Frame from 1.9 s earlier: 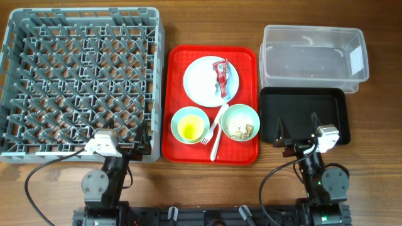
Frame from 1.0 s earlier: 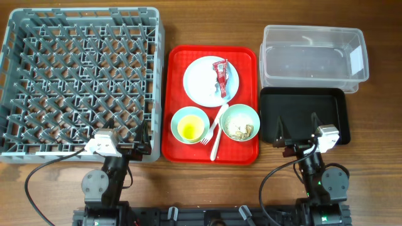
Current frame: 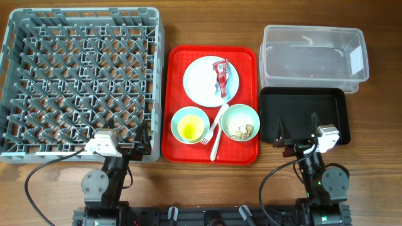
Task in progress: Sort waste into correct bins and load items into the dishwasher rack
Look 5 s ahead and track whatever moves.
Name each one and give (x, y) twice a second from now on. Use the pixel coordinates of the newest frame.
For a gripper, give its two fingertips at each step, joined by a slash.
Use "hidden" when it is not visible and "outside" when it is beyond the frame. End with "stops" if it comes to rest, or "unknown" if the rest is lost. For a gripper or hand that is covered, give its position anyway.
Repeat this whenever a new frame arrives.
crumpled white napkin: (207, 82) (207, 82) (207, 82) (207, 82) (207, 82) (207, 82) (207, 82) hidden hidden hidden (293, 72)
robot's left gripper: (112, 119)/(144, 120) (112, 119)/(144, 120) (114, 124)/(145, 124) (110, 126)/(142, 122) (114, 130)/(146, 124) stops
robot's right gripper: (280, 117)/(312, 113) (280, 117)/(312, 113) (275, 120)/(303, 117) (270, 117)/(299, 116) (266, 107)/(296, 106) (238, 89)/(269, 79) (201, 64)/(226, 58) (199, 84)/(212, 82) (213, 84)/(213, 84) (245, 45)/(245, 45) (274, 35)/(297, 42)

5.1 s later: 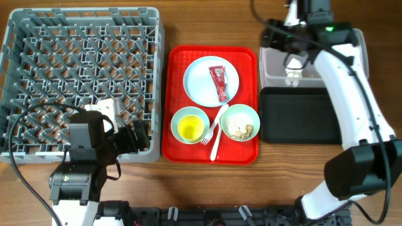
red wrapper: (219, 82) (219, 82) (226, 70) (263, 57) (286, 52) stops
light green bowl: (240, 122) (240, 122) (240, 122) (240, 122) (240, 122) (240, 122) (240, 123) (242, 127) (258, 118) (272, 107) (290, 97)
rice and food scraps: (239, 127) (239, 127) (239, 127) (239, 127) (239, 127) (239, 127) (240, 128) (242, 132) (256, 124) (277, 114) (289, 117)
robot's right gripper: (257, 37)/(280, 42) (209, 82)/(227, 81) (223, 94)/(223, 94) (290, 46)/(292, 47) (286, 51)/(312, 66) (223, 113)/(247, 110) (222, 130)/(230, 130) (225, 130)/(226, 130) (243, 112)/(243, 112) (268, 99)/(268, 99) (298, 89)/(298, 89)

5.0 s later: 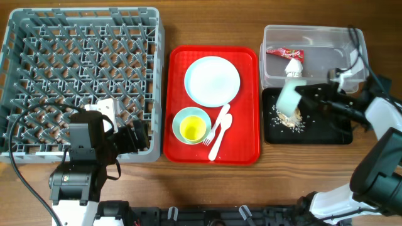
light green bowl: (290, 97) (301, 94) (289, 89) (262, 83) (237, 83) (214, 83) stops
rice and food scraps: (289, 117) (300, 116) (305, 116) (305, 116) (306, 116) (308, 115) (311, 114) (310, 113) (303, 116) stops
yellow cup: (192, 128) (192, 128) (192, 128) (192, 128) (192, 128) (192, 128) (192, 128) (199, 127) (219, 87) (203, 92) (195, 100)
robot's left gripper: (115, 129)/(146, 124) (115, 129)/(146, 124) (115, 129)/(146, 124) (115, 129)/(146, 124) (115, 129)/(146, 124) (115, 129)/(146, 124) (115, 129)/(146, 124) (115, 129)/(146, 124) (154, 107)/(175, 108) (193, 96)/(199, 115) (197, 95)/(201, 111)
robot's right gripper: (298, 89)/(298, 89) (321, 84)/(321, 84) (300, 93)/(299, 93) (264, 91)/(264, 91) (209, 82)/(209, 81) (210, 96)/(219, 93) (201, 123)/(210, 121) (210, 126)/(210, 126) (229, 90)/(229, 90) (213, 93)/(213, 93) (204, 100)/(204, 100)

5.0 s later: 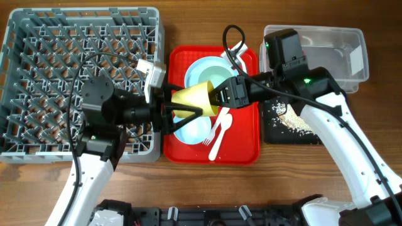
yellow cup: (195, 100) (197, 98) (147, 100) (105, 111) (101, 120) hidden hidden (101, 120) (101, 120) hidden (101, 120)
light blue bowl: (192, 126) (192, 126) (192, 126) (192, 126) (192, 126) (192, 126) (192, 126) (191, 124) (191, 120) (149, 74) (116, 57)
robot's left gripper: (197, 95)/(201, 111) (198, 99)/(200, 109) (147, 104)/(157, 102) (89, 128)/(104, 118) (88, 132)/(115, 115) (120, 105)/(151, 98) (196, 124)/(223, 134) (205, 132)/(213, 135) (211, 124)/(211, 124) (149, 64)/(149, 64) (118, 51)/(118, 51)
robot's right gripper: (204, 100)/(204, 100) (205, 103)/(206, 103) (246, 94)/(252, 96) (263, 100)/(271, 102) (264, 102)/(272, 104) (263, 103)/(273, 104) (259, 103)/(278, 107) stops

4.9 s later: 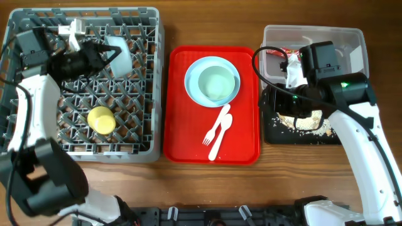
light green bowl: (216, 83) (216, 83) (216, 83) (216, 83) (216, 83) (212, 83) (180, 57) (142, 48) (124, 58) (120, 61) (120, 61)
light blue bowl: (119, 56) (102, 60) (95, 76) hidden (96, 76) (96, 76) hidden (96, 76) stops
robot's left gripper: (121, 51)/(121, 51) (99, 61)/(99, 59) (83, 96)/(85, 78) (128, 65)/(152, 60) (219, 78)/(242, 89) (219, 91)/(220, 91) (209, 55)/(209, 55) (142, 48)/(142, 48) (115, 55)/(117, 49) (91, 58)/(97, 43) (148, 84)/(178, 81)
robot's right gripper: (259, 103)/(278, 107) (260, 103)/(278, 107) (260, 103)/(278, 107) (276, 103)/(304, 113) (293, 102)/(325, 117) (293, 102)/(325, 117) (293, 103)/(325, 118) stops

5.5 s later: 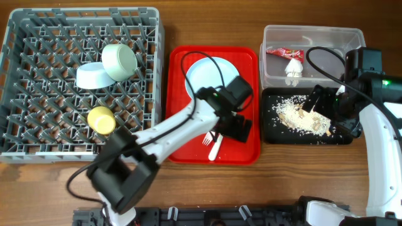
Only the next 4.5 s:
robot's left gripper: (216, 126)/(244, 135) (218, 129)/(242, 138) (219, 133)/(237, 140) (222, 134)/(231, 138) (225, 135)/(226, 136) (220, 125)/(220, 125) (177, 91)/(177, 91) (229, 123)/(239, 127) (227, 128)/(232, 131) (231, 131)/(231, 131)

